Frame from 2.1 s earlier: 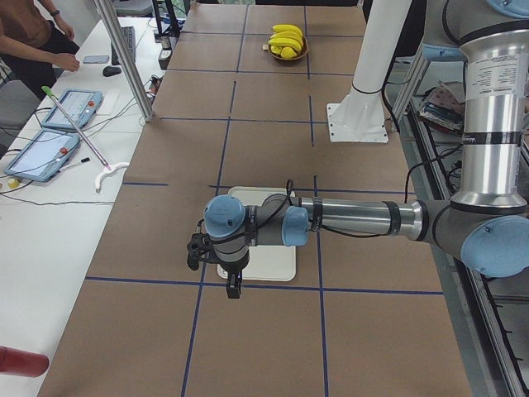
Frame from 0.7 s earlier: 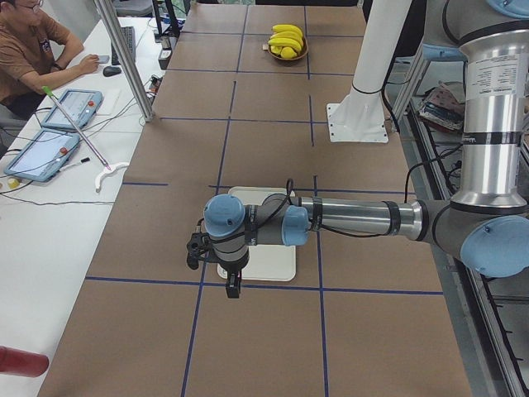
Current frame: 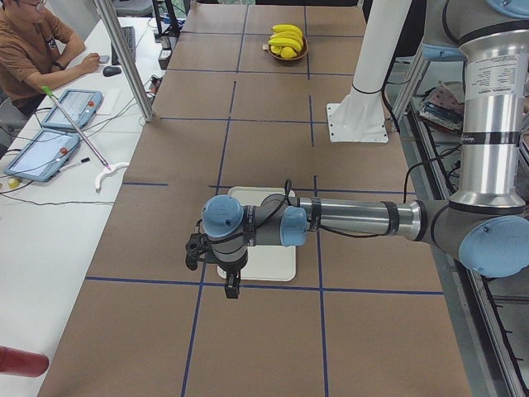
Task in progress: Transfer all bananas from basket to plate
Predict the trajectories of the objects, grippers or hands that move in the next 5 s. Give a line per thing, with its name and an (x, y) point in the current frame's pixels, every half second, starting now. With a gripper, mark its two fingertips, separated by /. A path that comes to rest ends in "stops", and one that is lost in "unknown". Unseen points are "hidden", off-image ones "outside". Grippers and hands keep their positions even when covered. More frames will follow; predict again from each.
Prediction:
robot's right gripper: outside (263, 1)/outside (264, 3)/outside (275, 9)/(274, 2) (286, 16)/(286, 9) (293, 23)/(291, 15) (296, 28)/(294, 20) (297, 32)/(294, 24) (296, 34)/(294, 26) stops

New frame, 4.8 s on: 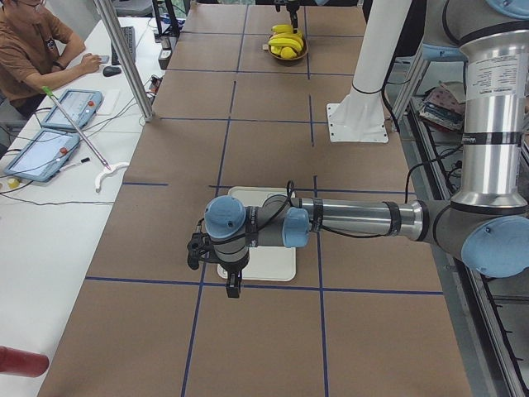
yellow banana: (288, 30) (289, 30) (291, 24) (284, 21) (274, 19) (266, 22) (264, 41) (266, 56) (272, 64) (276, 66) (280, 68)
robot's left gripper: (236, 291)/(240, 260) (236, 290)/(239, 260) (235, 289)/(239, 259) (234, 287)/(238, 257) (233, 286)/(237, 256) (227, 278)/(233, 248) (209, 237)/(218, 211) (217, 167)/(222, 144) (232, 117)/(233, 94) (248, 91)/(248, 68) (265, 79)/(266, 56)
robot's right gripper: (296, 34)/(294, 28) (296, 34)/(295, 31) (298, 29)/(297, 27) (296, 22)/(295, 20) (287, 18)/(286, 17) (272, 25)/(271, 25) (269, 47)/(269, 46) (272, 60)/(272, 59) (280, 69)/(279, 68) (286, 71)/(285, 70) (290, 71)/(289, 71)

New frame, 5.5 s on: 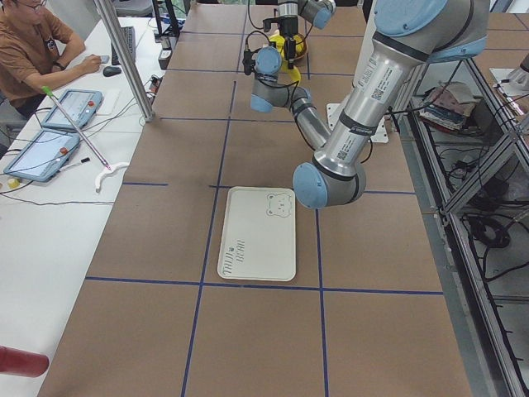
yellow banana: (284, 69) (286, 70) (287, 71) (285, 77) (271, 106) (257, 135) (256, 170) (262, 209) (267, 243) (263, 249) (259, 253)
robot's left gripper: (274, 75)/(274, 53) (276, 75)/(276, 54) (277, 69)/(277, 60) (277, 71)/(276, 61) (269, 81)/(267, 72) (245, 121)/(243, 113) (244, 189)/(241, 181) (255, 225)/(252, 216) (256, 248)/(254, 239) (252, 255)/(250, 246) (248, 259)/(244, 243)
robot's right gripper: (291, 70)/(289, 71) (292, 70)/(291, 71) (294, 71)/(292, 72) (294, 69)/(292, 71) (294, 61)/(290, 63) (279, 54)/(277, 55) (272, 53)/(272, 53) stops

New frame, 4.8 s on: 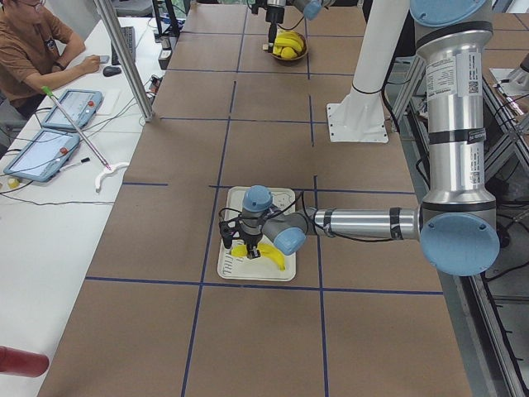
robot's left gripper: (250, 257)/(247, 247) (245, 261)/(240, 238) (240, 240)/(235, 217) (234, 215)/(229, 193) (233, 205)/(228, 183) (234, 198)/(229, 176) (236, 194)/(231, 172) stops
robot's right gripper: (270, 54)/(271, 53) (270, 54)/(271, 53) (273, 49)/(275, 46) (279, 45)/(283, 40) (286, 44)/(286, 33) (286, 44)/(285, 32) (289, 47)/(287, 35) (292, 51)/(290, 39) stops

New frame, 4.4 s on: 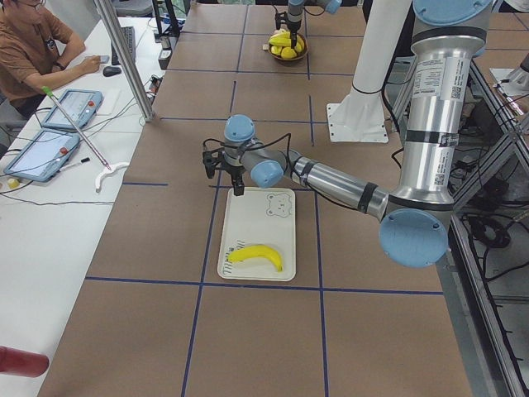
yellow banana: (286, 43) (286, 42) (287, 40) (287, 39) (285, 39) (283, 39) (281, 40) (282, 48) (285, 57) (290, 63) (290, 64)
robot's left gripper: (236, 194)/(231, 172) (236, 193)/(231, 172) (236, 194)/(231, 172) (236, 194)/(231, 172) (237, 194)/(232, 172) (233, 184)/(229, 162) (231, 149)/(230, 127) (249, 111)/(247, 88) (260, 83)/(257, 60) (274, 73)/(271, 51) (281, 73)/(279, 52)
robot's right gripper: (293, 49)/(292, 39) (293, 48)/(292, 41) (293, 47)/(292, 41) (294, 44)/(293, 39) (294, 36)/(294, 32) (291, 36)/(290, 33) (289, 37)/(287, 36) (288, 41)/(286, 40) (294, 56)/(292, 57) (297, 61)/(294, 62) (297, 62)/(295, 62)

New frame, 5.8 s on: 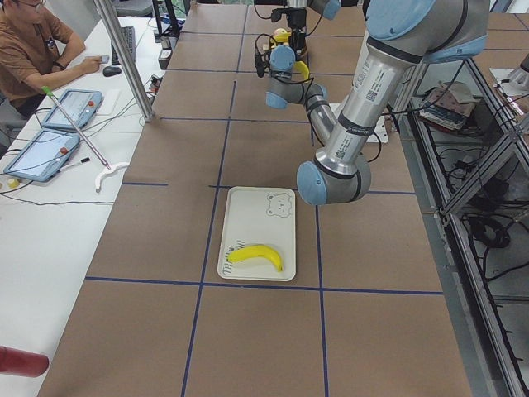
yellow banana: (292, 65) (279, 81) (266, 97) (256, 132) (250, 188) (255, 218) (258, 224) (260, 228) (262, 232) (262, 234) (262, 237)
robot's left gripper: (282, 68)/(281, 60) (281, 70)/(280, 62) (264, 93)/(262, 85) (246, 133)/(244, 125) (243, 190)/(241, 182) (247, 222)/(245, 214) (248, 229)/(246, 222) (253, 232)/(251, 224) (255, 238)/(252, 227) (254, 233)/(249, 212) (252, 204)/(248, 183)
robot's right gripper: (297, 62)/(295, 62) (299, 57)/(293, 59) (294, 54)/(289, 55) (288, 53)/(284, 53) (281, 53)/(278, 51) (278, 54)/(276, 51) (278, 54)/(276, 51) (277, 54)/(276, 50) (277, 53)/(275, 50) (275, 51)/(274, 47) (271, 40)/(274, 34)

